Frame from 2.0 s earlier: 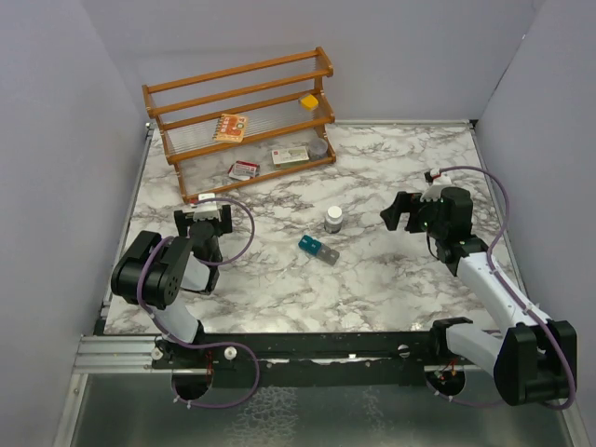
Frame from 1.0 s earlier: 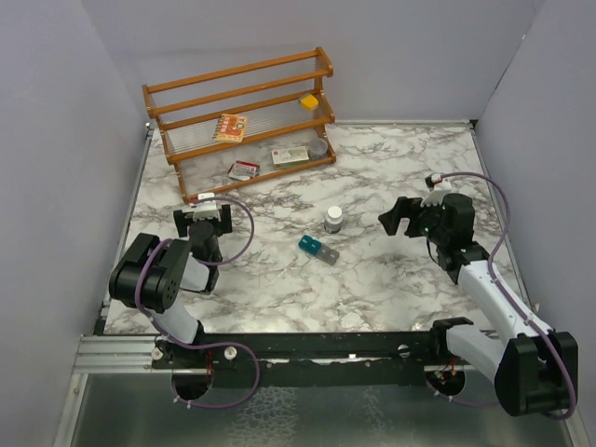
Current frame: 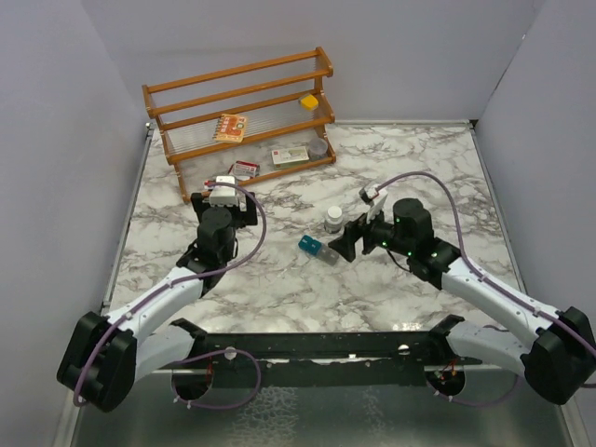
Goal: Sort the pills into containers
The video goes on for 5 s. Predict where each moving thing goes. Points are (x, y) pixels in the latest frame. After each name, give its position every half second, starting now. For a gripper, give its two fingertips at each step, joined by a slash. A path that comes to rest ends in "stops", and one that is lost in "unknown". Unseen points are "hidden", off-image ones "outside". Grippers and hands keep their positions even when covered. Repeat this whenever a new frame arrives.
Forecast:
teal and grey pill organizer: (319, 250) (319, 250) (319, 250) (318, 250) (316, 249) (316, 249) (316, 249) (316, 249) (315, 248) (313, 251) (311, 236)
robot's left gripper: (212, 197)/(247, 197) (234, 209)/(266, 213) (247, 220)/(277, 226) (246, 220)/(276, 226) (246, 220)/(276, 226) (246, 220)/(276, 226) (247, 222)/(276, 227) (247, 222)/(276, 227) (246, 222)/(276, 227) (244, 224)/(274, 228) (254, 223)/(281, 228)
robot's right gripper: (331, 241)/(351, 223) (334, 249)/(350, 237) (330, 255)/(342, 246) (325, 265)/(339, 255) (323, 262)/(339, 251) (320, 257)/(337, 245) (320, 258)/(337, 247) (319, 262)/(335, 251) (321, 259)/(330, 252) (320, 263)/(330, 256) (318, 250)/(328, 241)

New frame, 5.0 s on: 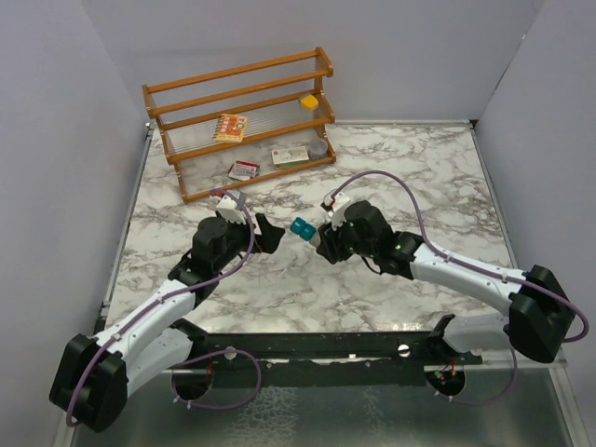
robot's left gripper: (257, 224)/(284, 229) (281, 225)/(300, 234) (292, 231)/(307, 231) (302, 233)/(310, 232) (305, 235)/(310, 234) (306, 237)/(311, 235) (307, 237)/(310, 236) (308, 239)/(310, 237) (308, 236)/(310, 235) stops
robot's right gripper: (318, 249)/(328, 241) (323, 248)/(332, 239) (322, 250)/(331, 241) (323, 252)/(332, 242) (324, 254)/(333, 244) (323, 256)/(331, 246) (323, 258)/(331, 248) (321, 259)/(330, 248) (321, 257)/(331, 245) (325, 250)/(336, 237) (333, 241)/(345, 229)

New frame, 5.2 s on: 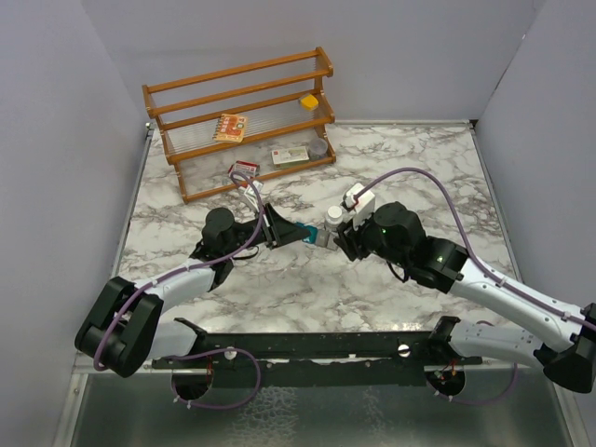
teal and grey pill organizer: (318, 237) (317, 237) (316, 237) (316, 235) (317, 230) (315, 232) (310, 235) (306, 243) (303, 253) stops
robot's left gripper: (307, 231)/(309, 230) (307, 231)/(309, 230) (307, 232)/(309, 231) (307, 231)/(309, 230) (304, 229)/(308, 227) (280, 227)/(290, 227) (268, 227)/(283, 229) stops
robot's right gripper: (336, 237)/(347, 227) (336, 234)/(342, 228) (332, 230)/(336, 226) (332, 231)/(334, 230) (333, 232)/(335, 230) (329, 234)/(330, 233) (317, 246)/(318, 245) (317, 245)/(318, 245) (317, 254)/(318, 253) (316, 255)/(323, 251) (315, 232)/(325, 225)

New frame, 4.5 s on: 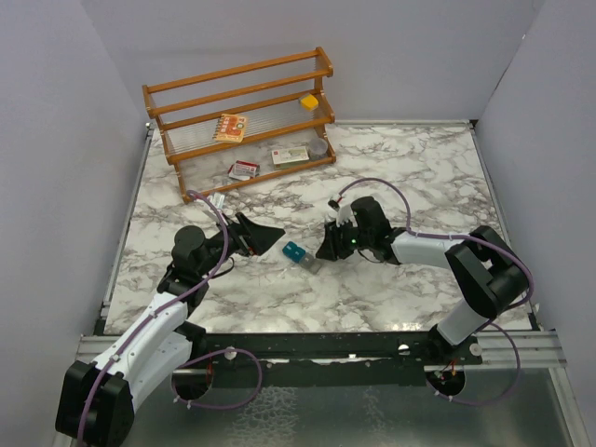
white-capped pill bottle: (333, 220) (333, 220) (333, 220) (333, 220) (333, 220) (333, 220) (333, 219) (333, 210) (334, 199) (328, 224) (319, 242)
robot's left gripper: (267, 228)/(283, 229) (267, 228)/(283, 229) (266, 227)/(283, 228) (260, 229)/(278, 229) (259, 230)/(278, 229) (259, 230)/(278, 229) (259, 230)/(277, 229) (259, 230)/(278, 230) (278, 233)/(294, 241) (295, 231)/(308, 249) (305, 240)/(314, 258)
robot's right gripper: (317, 255)/(322, 252) (315, 236)/(325, 229) (328, 214)/(341, 207) (332, 216)/(346, 210) (328, 217)/(345, 209) (329, 217)/(342, 211) (330, 214)/(340, 209) (333, 213)/(343, 208) (334, 195)/(344, 188) (328, 220)/(335, 211) (322, 238)/(326, 229)

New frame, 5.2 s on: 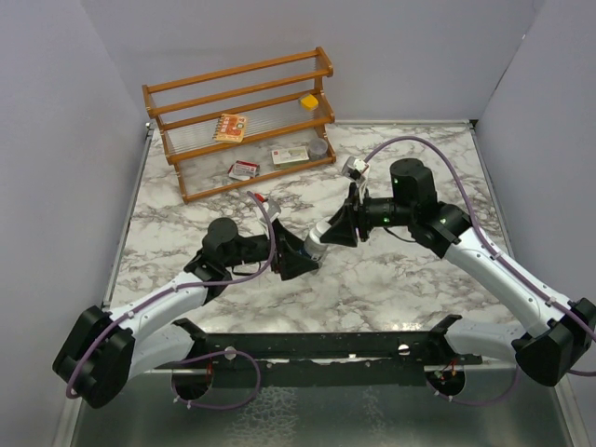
white-capped pill bottle: (318, 242) (315, 244) (312, 244) (310, 244) (310, 243) (308, 242) (304, 240) (297, 233) (287, 227) (279, 223) (278, 222)
robot's left gripper: (310, 245)/(318, 263) (311, 244)/(318, 264) (311, 245)/(317, 262) (311, 247)/(316, 260) (310, 247)/(315, 260) (310, 246)/(314, 261) (305, 242)/(311, 257) (295, 230)/(304, 245) (286, 229)/(298, 242) (277, 223)/(291, 234) (277, 221)/(291, 232)
robot's right gripper: (321, 237)/(324, 228) (320, 241)/(323, 232) (317, 240)/(319, 231) (316, 240)/(319, 231) (316, 239)/(318, 230) (312, 244)/(318, 223) (316, 237)/(324, 213) (285, 231)/(305, 206) (280, 218)/(311, 200) (278, 211)/(304, 198) (269, 213)/(293, 201)

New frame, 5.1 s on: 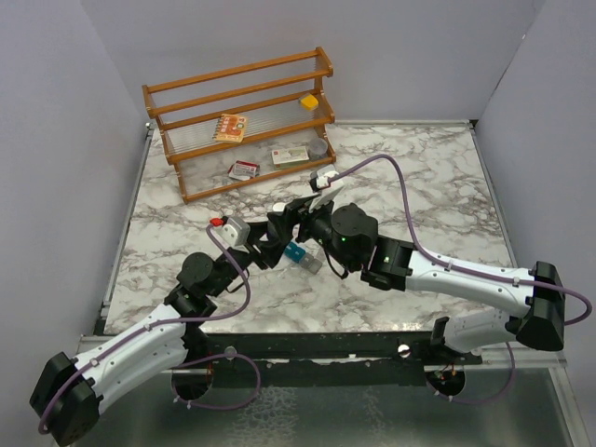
white-capped pill bottle: (277, 222) (277, 221) (279, 222) (288, 232) (293, 247) (297, 257) (298, 254) (301, 243) (295, 231) stops
robot's left gripper: (276, 221)/(291, 232) (275, 219)/(290, 231) (276, 221)/(290, 233) (292, 230)/(301, 248) (307, 250)/(307, 271) (308, 257)/(306, 278) (306, 254)/(305, 276) (306, 239)/(312, 257) (294, 226)/(305, 242) stops
robot's right gripper: (269, 213)/(292, 201) (273, 211)/(285, 205) (272, 213)/(284, 206) (284, 226)/(293, 216) (284, 244)/(290, 230) (294, 251)/(299, 236) (295, 256)/(313, 222) (298, 251)/(318, 218) (284, 230)/(309, 211) (285, 217)/(306, 204) (281, 218)/(301, 207)

